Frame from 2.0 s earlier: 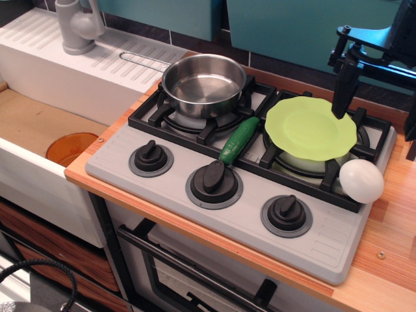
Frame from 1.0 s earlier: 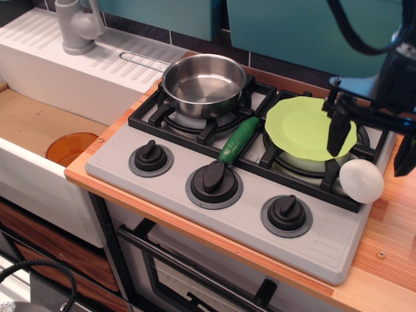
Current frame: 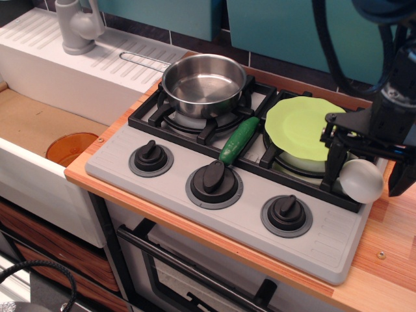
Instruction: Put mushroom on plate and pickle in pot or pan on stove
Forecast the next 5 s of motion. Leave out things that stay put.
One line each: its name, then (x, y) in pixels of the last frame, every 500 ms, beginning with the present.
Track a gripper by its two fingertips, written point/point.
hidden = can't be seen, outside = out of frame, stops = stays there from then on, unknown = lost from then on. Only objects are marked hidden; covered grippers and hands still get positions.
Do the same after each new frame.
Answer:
white toy mushroom: (361, 181) (368, 180) (370, 181) (369, 186) (372, 159) (342, 98) (319, 84) (325, 103) (344, 114) (340, 127) (339, 129)
black robot gripper: (328, 181)/(391, 196) (337, 195)/(398, 213) (339, 198)/(388, 211) (338, 201)/(385, 217) (337, 173)/(389, 192) (309, 111)/(359, 128) (289, 96)/(333, 112) (293, 115)/(340, 130) (298, 112)/(354, 132) (290, 112)/(345, 133) (270, 86)/(324, 112)

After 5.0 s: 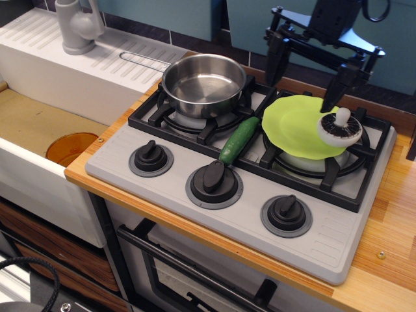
green toy pickle: (239, 140) (239, 140) (239, 140) (239, 140) (239, 140) (239, 140) (239, 140) (239, 140) (239, 136) (237, 105) (233, 66)
black robot gripper: (270, 86)/(324, 112) (256, 86)/(309, 113) (239, 83)/(289, 111) (217, 101)/(265, 129) (209, 130)/(257, 154) (204, 142)/(252, 166) (205, 144)/(252, 168) (213, 153)/(248, 168) (216, 155)/(236, 163) (210, 123)/(230, 133) (204, 82)/(226, 92)

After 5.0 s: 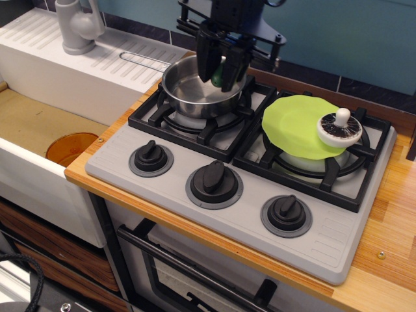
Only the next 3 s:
green toy pickle: (233, 66) (224, 64) (209, 64) (210, 80) (215, 87) stops
black robot gripper: (204, 82)/(226, 92) (194, 81)/(214, 90) (180, 82)/(198, 89) (177, 85)/(205, 97) (170, 82)/(214, 99) (195, 90)/(243, 109) (224, 105)/(278, 124)

